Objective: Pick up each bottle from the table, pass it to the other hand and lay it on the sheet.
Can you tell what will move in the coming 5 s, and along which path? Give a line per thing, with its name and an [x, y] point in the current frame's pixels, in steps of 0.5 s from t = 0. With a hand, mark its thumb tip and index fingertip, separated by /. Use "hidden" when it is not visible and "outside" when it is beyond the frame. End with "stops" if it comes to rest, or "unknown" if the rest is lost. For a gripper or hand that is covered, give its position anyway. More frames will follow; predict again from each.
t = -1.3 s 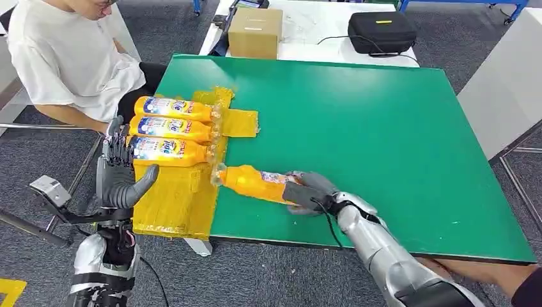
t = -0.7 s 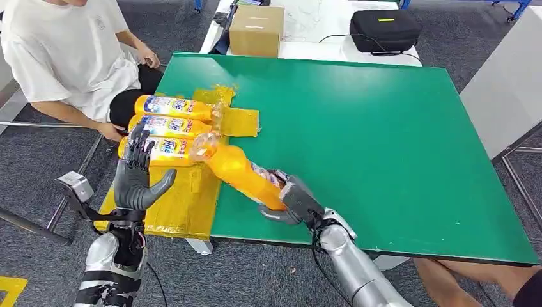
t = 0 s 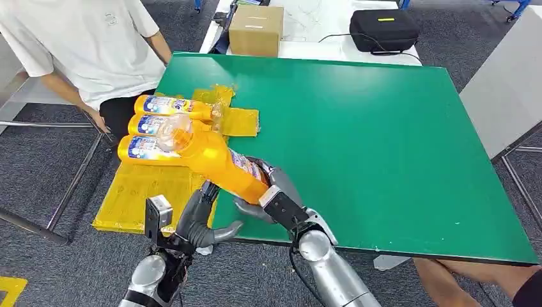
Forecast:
orange detergent bottle: [219, 164] [213, 170] [202, 189] [205, 185] [207, 181] [203, 172] [181, 165] [155, 170] [146, 178] [147, 182] [154, 188]
left robot hand: [240, 224]/[216, 179] [239, 215]/[212, 173] [227, 209]/[214, 152] [228, 206]/[217, 160] [229, 201]/[215, 166] [221, 191]/[196, 160] [192, 184]/[176, 148] [166, 188]/[162, 152] [155, 197]/[154, 160] [155, 201]/[155, 163] [165, 207]/[171, 165]
right robot hand: [236, 202]/[246, 159] [229, 209]/[236, 166] [223, 227]/[225, 181] [219, 229]/[228, 174] [217, 229]/[230, 169] [218, 222]/[230, 175] [228, 214]/[232, 175] [230, 215]/[234, 177] [229, 218]/[232, 179] stops
human hand on the left: [107, 124]/[107, 133] [106, 121]/[108, 131] [98, 126]/[97, 136] [113, 117]/[112, 126] [126, 110]/[124, 118] [129, 111]/[128, 119] [126, 109]/[124, 117] [124, 99]/[121, 107] [142, 77]/[143, 85] [144, 83]/[147, 92] [144, 88]/[145, 97]
human hand on the right: outside [145, 72]/[150, 81] [115, 76]/[116, 86] [121, 90]/[124, 102] [127, 102]/[130, 114] [128, 101]/[132, 113] [127, 101]/[131, 113] [128, 102]/[131, 113] [126, 102]/[128, 113] [129, 99]/[131, 110] [131, 91]/[135, 103]

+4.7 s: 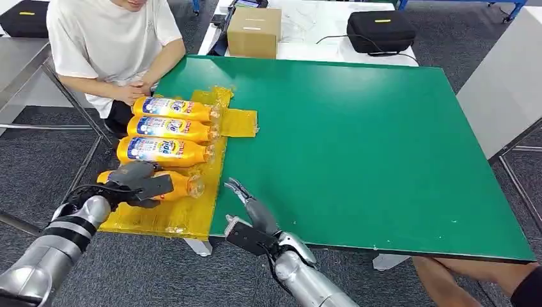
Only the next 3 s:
orange detergent bottle: [149, 185] [158, 190] [171, 193] [178, 192] [183, 195] stops
left robot hand: [158, 204]/[158, 165] [169, 209]/[180, 165] [185, 211]/[191, 162] [202, 205]/[198, 150] [207, 197]/[194, 138] [178, 166]/[144, 121] [168, 181]/[128, 150]
right robot hand: [228, 216]/[229, 179] [228, 216]/[229, 179] [228, 216]/[229, 179] [228, 217]/[231, 178] [229, 218]/[233, 177] [273, 202]/[308, 142] [291, 203]/[359, 157]
human hand on the left: [142, 84]/[146, 93] [146, 91]/[145, 99] [146, 92]/[144, 100] [143, 91]/[142, 99] [143, 90]/[142, 99] [144, 61]/[148, 70] [196, 26]/[202, 20]

